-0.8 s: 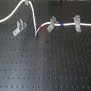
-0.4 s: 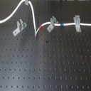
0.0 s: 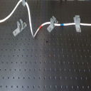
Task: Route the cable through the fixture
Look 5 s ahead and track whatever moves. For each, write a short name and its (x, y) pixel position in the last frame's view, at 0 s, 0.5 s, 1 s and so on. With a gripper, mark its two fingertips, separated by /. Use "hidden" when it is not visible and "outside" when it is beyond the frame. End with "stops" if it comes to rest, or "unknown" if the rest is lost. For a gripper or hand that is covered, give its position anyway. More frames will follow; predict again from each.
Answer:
robot gripper: (24, 6)/(25, 6) (20, 11)/(21, 10) (18, 13)/(20, 13) (18, 15)/(20, 14) (18, 16)/(20, 15) (18, 17)/(19, 16) (19, 19)/(20, 18) (18, 20)/(20, 19) (18, 21)/(20, 19) (18, 21)/(20, 20) (17, 21)/(19, 20)

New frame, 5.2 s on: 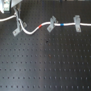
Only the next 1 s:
robot gripper: (17, 21)/(19, 20) (16, 22)/(18, 21) (16, 24)/(18, 23)

